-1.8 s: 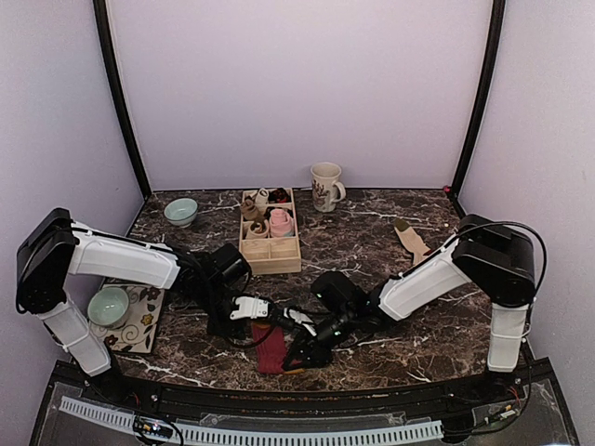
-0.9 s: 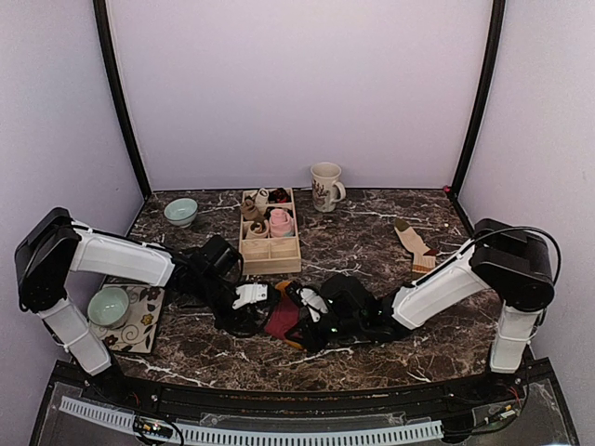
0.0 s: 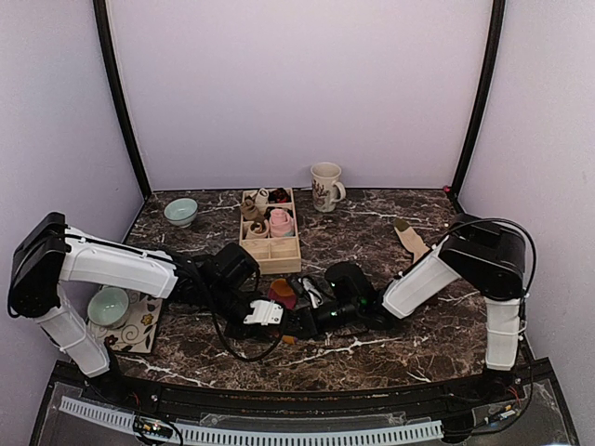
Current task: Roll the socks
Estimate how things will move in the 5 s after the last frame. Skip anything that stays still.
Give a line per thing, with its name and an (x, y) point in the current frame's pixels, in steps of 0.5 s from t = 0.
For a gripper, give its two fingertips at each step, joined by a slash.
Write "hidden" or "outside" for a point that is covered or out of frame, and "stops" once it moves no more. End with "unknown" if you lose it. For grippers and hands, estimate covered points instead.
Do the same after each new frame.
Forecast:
robot's left gripper: (275, 325)/(270, 339) (274, 327)/(270, 339) (278, 326)/(273, 340) (281, 328)/(280, 332) (287, 335)/(286, 337) (288, 334)/(287, 336) (286, 335)/(285, 337) (284, 337)/(284, 338) (284, 337)/(283, 339) (283, 336)/(279, 343) (265, 318)/(261, 332)
robot's right gripper: (285, 335)/(286, 335) (285, 336)/(286, 336) (286, 335)/(287, 335) (285, 334)/(292, 333) (312, 320)/(338, 316) (365, 309)/(392, 301) (325, 336)/(339, 309) (298, 345)/(305, 320) (292, 349)/(295, 331) (290, 342)/(291, 338) (290, 345)/(290, 341)

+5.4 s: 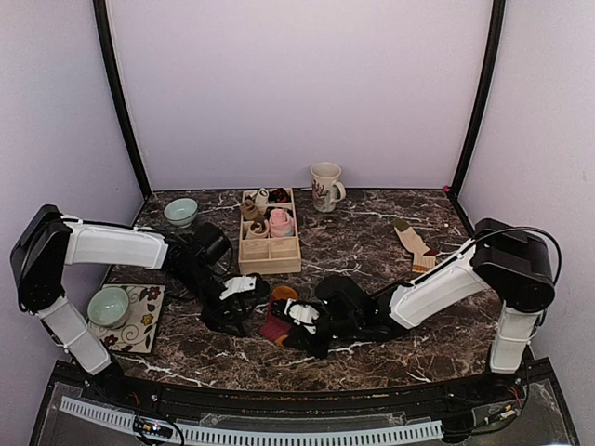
robot's left gripper: (247, 316)/(244, 334) (242, 312)/(239, 333) (258, 324)/(251, 344) (269, 326)/(262, 344) (272, 327)/(267, 341) (276, 331)/(275, 333) stops
robot's right gripper: (286, 344)/(287, 341) (287, 340)/(288, 338) (285, 340)/(287, 339) (287, 340)/(288, 340) (288, 339)/(289, 338) (288, 333)/(302, 324) (340, 304)/(371, 295) (337, 307)/(357, 287) (310, 346)/(318, 320) (288, 348)/(289, 325) (287, 343)/(287, 326)

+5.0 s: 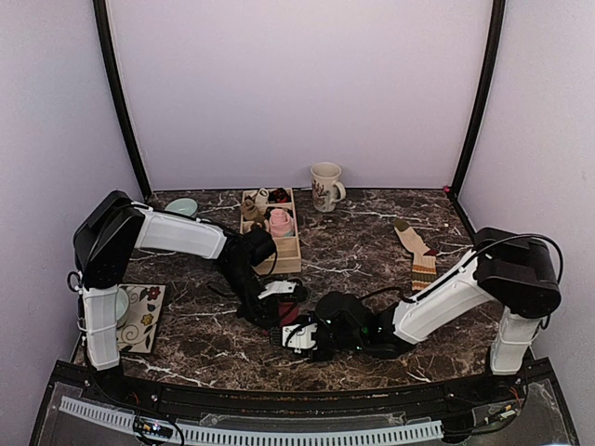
red and orange sock: (285, 318) (282, 316) (278, 314) (277, 318) (279, 319) (282, 319) (283, 321) (284, 321) (289, 328) stops
robot's left gripper: (278, 332)/(277, 334) (277, 331)/(274, 337) (249, 311)/(246, 327) (236, 289)/(237, 308) (249, 311)/(244, 331) (258, 325)/(250, 344) (268, 329)/(260, 347) (273, 328)/(267, 341) (274, 338)/(273, 340) stops
robot's right gripper: (287, 344)/(287, 327) (287, 335)/(287, 330) (282, 335)/(283, 330) (283, 341)/(284, 337) (283, 342)/(284, 339) (287, 342)/(288, 341) (289, 343)/(290, 342) (286, 341)/(287, 341) (285, 335)/(301, 322) (333, 282)/(366, 268) (321, 334)/(339, 301)

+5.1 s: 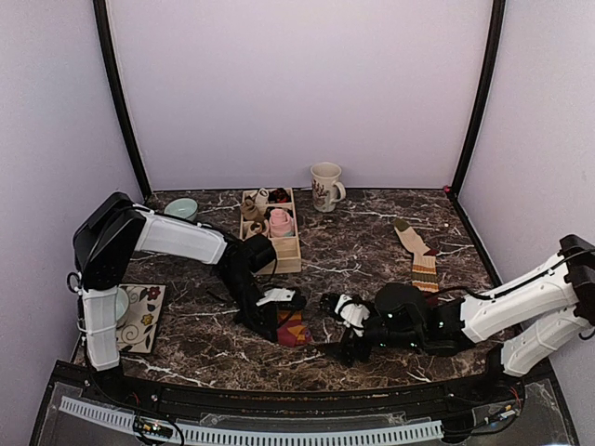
red and orange sock: (291, 327) (290, 326) (289, 326) (285, 323) (278, 320) (276, 320) (279, 324) (282, 325) (284, 324) stops
robot's left gripper: (276, 338)/(275, 339) (275, 339)/(275, 340) (275, 339)/(275, 340) (267, 329)/(263, 338) (234, 290)/(233, 310) (249, 304)/(244, 324) (266, 316)/(260, 334) (272, 327)/(271, 328) (278, 330)/(277, 332) stops
robot's right gripper: (317, 345)/(333, 311) (292, 363)/(297, 328) (284, 349)/(286, 328) (283, 343)/(286, 333) (281, 338)/(283, 332) (276, 335)/(278, 332) (278, 333)/(280, 331) (278, 332)/(292, 321) (342, 293)/(375, 279) (329, 320)/(353, 291) (294, 351)/(297, 321)

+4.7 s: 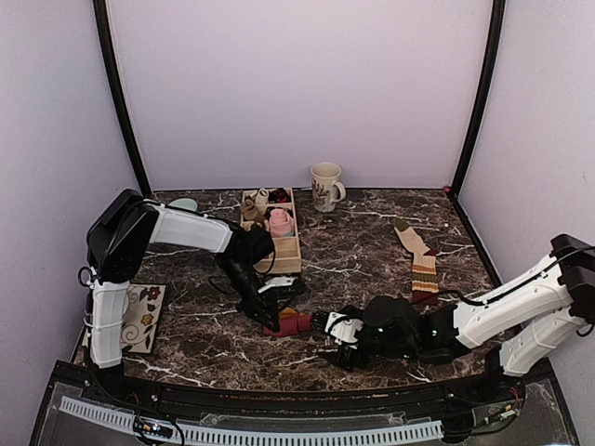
red and orange sock: (287, 323) (287, 324) (287, 324) (282, 326) (276, 326) (269, 325) (272, 326) (275, 327) (282, 310) (279, 280) (271, 254)
robot's left gripper: (277, 330)/(276, 331) (276, 333)/(275, 334) (274, 334)/(272, 337) (262, 327)/(259, 334) (235, 299)/(234, 311) (249, 296)/(241, 334) (268, 307)/(259, 337) (273, 307)/(266, 329) (270, 319)/(269, 322) (270, 278)/(270, 280) (265, 269)/(265, 271)
robot's right gripper: (318, 353)/(328, 320) (288, 351)/(288, 324) (285, 342)/(285, 323) (283, 337)/(284, 325) (277, 335)/(278, 330) (271, 334)/(273, 331) (272, 329)/(273, 328) (275, 327)/(276, 327) (281, 329)/(285, 327) (309, 268)/(335, 252) (312, 226)/(340, 224)

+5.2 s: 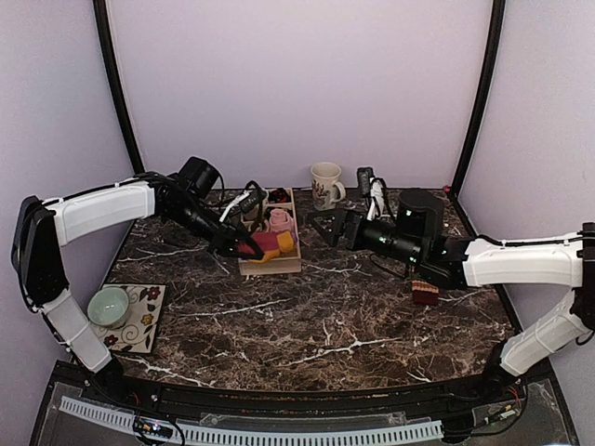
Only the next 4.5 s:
red and orange sock: (268, 245) (257, 237) (251, 231) (246, 227) (244, 226) (243, 227) (241, 231) (241, 235) (245, 236) (248, 234)
robot's left gripper: (261, 254)/(261, 255) (256, 244)/(255, 245) (249, 239)/(247, 238) (242, 239)/(239, 239) (241, 239)/(239, 238) (239, 240)/(237, 240) (238, 244)/(236, 244) (238, 248)/(235, 248) (230, 241)/(226, 253) (173, 220)/(191, 237)
robot's right gripper: (308, 216)/(332, 218) (254, 229)/(278, 216) (248, 247)/(263, 229) (245, 248)/(263, 223) (244, 242)/(263, 219) (236, 233)/(253, 219) (240, 236)/(252, 228) (242, 232)/(248, 229) (248, 238)/(251, 237) (253, 239)/(256, 237)

